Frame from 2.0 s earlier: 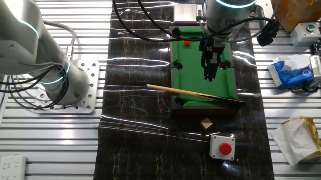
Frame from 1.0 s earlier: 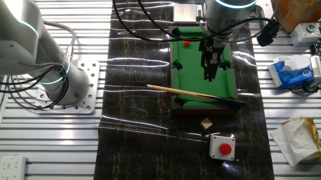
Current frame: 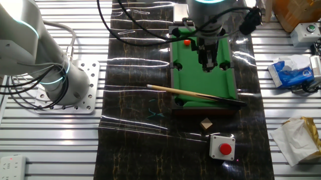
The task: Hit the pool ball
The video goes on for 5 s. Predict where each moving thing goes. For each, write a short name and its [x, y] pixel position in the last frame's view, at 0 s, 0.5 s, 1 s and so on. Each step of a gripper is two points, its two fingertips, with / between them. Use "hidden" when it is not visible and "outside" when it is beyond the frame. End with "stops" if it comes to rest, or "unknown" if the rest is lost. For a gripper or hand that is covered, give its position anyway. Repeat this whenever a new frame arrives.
wooden pool cue with black handle: [198, 95] [198, 95] [198, 95] [198, 95] [198, 95] [198, 95] [198, 95] [198, 95] [198, 93] [198, 90] [206, 92]
gripper: [205, 63]/[206, 71] [217, 75]/[217, 76] [218, 82]/[218, 86] [225, 82]/[224, 93] [228, 89]/[227, 100] [227, 92]/[226, 103] [230, 93]/[229, 103] [230, 93]/[229, 104] [227, 93]/[226, 101] [225, 96]/[224, 100] [232, 98]/[231, 102]

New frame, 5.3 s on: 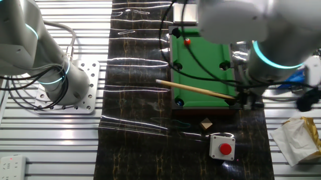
wooden pool cue with black handle: [211, 93] [216, 91] [218, 90] [218, 90] [218, 94] [218, 95] [218, 94] [219, 89] stops
gripper: [240, 99]/[240, 103] [248, 97]/[247, 101] [248, 97]/[247, 101] [249, 97]/[249, 101] [249, 97]/[250, 101] [248, 96]/[249, 101] [249, 96]/[249, 101] [248, 95]/[248, 99] [246, 97]/[246, 101] stops

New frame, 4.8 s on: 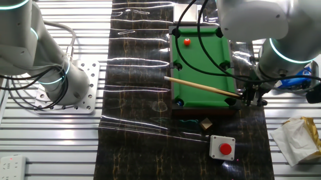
wooden pool cue with black handle: [217, 91] [217, 91] [217, 91] [217, 91] [213, 89] [208, 91] [207, 92] stops
gripper: [244, 97]/[244, 101] [245, 97]/[244, 101] [245, 97]/[244, 101] [245, 97]/[244, 101] [242, 95]/[242, 99] [235, 95]/[235, 99] [236, 94]/[236, 101] [241, 91]/[242, 101] [242, 90]/[247, 99] [245, 94]/[245, 94] [245, 92]/[248, 93]

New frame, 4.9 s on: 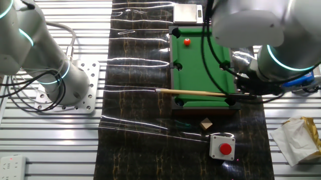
gripper: [245, 92]/[247, 93] [246, 91]/[249, 91] [250, 88]/[250, 88] [255, 86]/[255, 86] [254, 88]/[254, 88] [247, 90]/[247, 90] [246, 92]/[247, 87] [244, 96]/[245, 87] [240, 98]/[242, 88] [236, 97]/[237, 91] [235, 97]/[236, 92]

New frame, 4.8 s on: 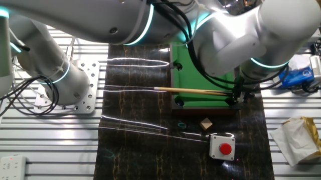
wooden pool cue with black handle: [205, 92] [204, 87] [205, 85] [211, 84] [221, 84] [232, 83] [235, 85] [238, 85] [240, 82] [238, 81] [239, 78]
gripper: [235, 97]/[236, 92] [232, 97]/[233, 92] [234, 97]/[235, 93] [238, 100]/[239, 96] [244, 104]/[247, 100] [250, 106]/[254, 103] [253, 107]/[257, 104] [256, 106]/[260, 103] [257, 103]/[261, 100] [256, 101]/[260, 98] [256, 97]/[259, 95]

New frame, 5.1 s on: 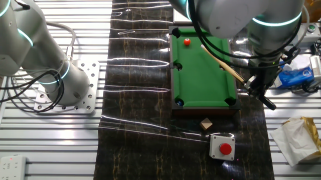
wooden pool cue with black handle: [239, 77] [237, 77] [238, 77] [238, 76] [238, 77] [237, 79] [235, 78] [235, 76] [230, 73] [226, 69] [223, 69]
gripper: [256, 97]/[260, 94] [255, 97]/[259, 94] [255, 97]/[259, 94] [255, 96]/[259, 94] [255, 97]/[259, 94] [257, 99]/[260, 96] [255, 98]/[259, 95] [253, 95]/[257, 92] [247, 91]/[251, 89] [243, 86]/[246, 83] [241, 87]/[244, 84]

